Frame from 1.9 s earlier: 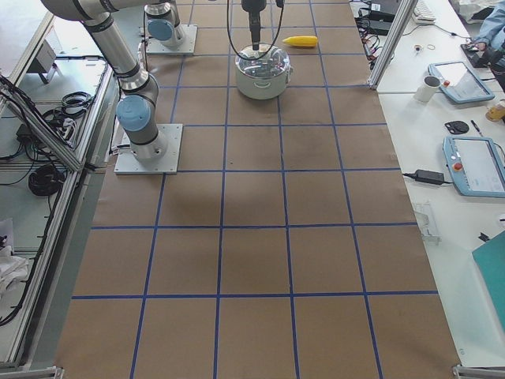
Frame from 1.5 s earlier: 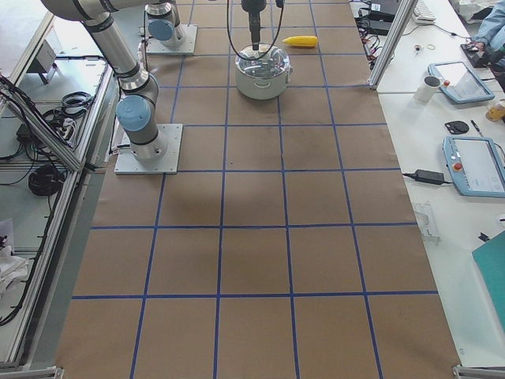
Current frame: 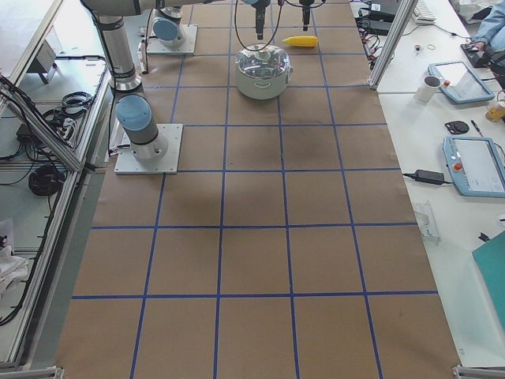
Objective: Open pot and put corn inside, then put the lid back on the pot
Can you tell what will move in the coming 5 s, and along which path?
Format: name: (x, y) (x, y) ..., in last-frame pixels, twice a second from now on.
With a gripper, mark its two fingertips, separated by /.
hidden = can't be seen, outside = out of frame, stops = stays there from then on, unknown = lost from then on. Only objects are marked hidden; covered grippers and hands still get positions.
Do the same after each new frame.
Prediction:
glass pot lid: (262, 61) (262, 61) (262, 61) (261, 59) (259, 56) (257, 52) (254, 54) (251, 57) (247, 61) stops
yellow corn cob: (301, 41) (301, 40) (301, 40) (299, 33) (296, 21) (292, 10) (285, 17) (275, 34) (265, 50) (264, 57) (263, 65)
robot's left gripper: (303, 23)/(304, 31) (304, 34)/(304, 42) (307, 38)/(308, 46) (310, 40)/(310, 44) (305, 28)/(305, 33) (299, 10)/(300, 14) (291, 15)/(292, 19) (279, 38)/(279, 42) (271, 52)/(271, 56) (271, 61)/(270, 65) (268, 47)/(266, 59)
robot's right gripper: (262, 28)/(261, 41) (261, 42)/(259, 53) (265, 50)/(263, 61) (266, 51)/(264, 60) (265, 52)/(263, 58) (264, 44)/(262, 51) (252, 46)/(251, 54) stops

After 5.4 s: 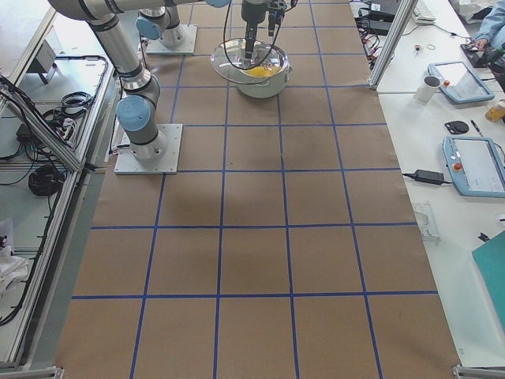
glass pot lid: (247, 61) (248, 60) (249, 58) (252, 51) (255, 46) (256, 51) (258, 54) (259, 56) stops
robot's left gripper: (271, 26)/(270, 37) outside outside stops
robot's right gripper: (250, 49)/(249, 57) (250, 49)/(249, 57) (252, 47)/(251, 55) (256, 36)/(254, 43) (258, 39)/(256, 46) (260, 44)/(258, 50) (261, 47)/(260, 53) (261, 49)/(260, 55) stops

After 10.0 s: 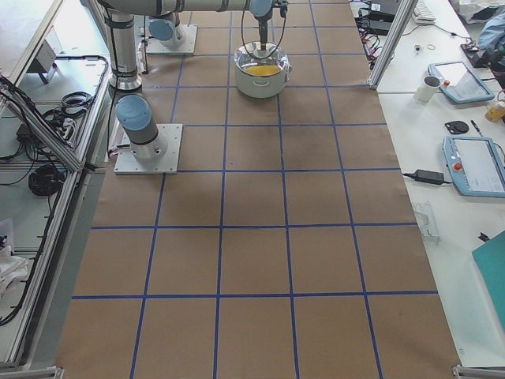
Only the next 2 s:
robot's right gripper: (262, 40)/(263, 52) (258, 26)/(258, 38) (260, 31)/(259, 44) (257, 32)/(255, 45) (259, 29)/(258, 43)

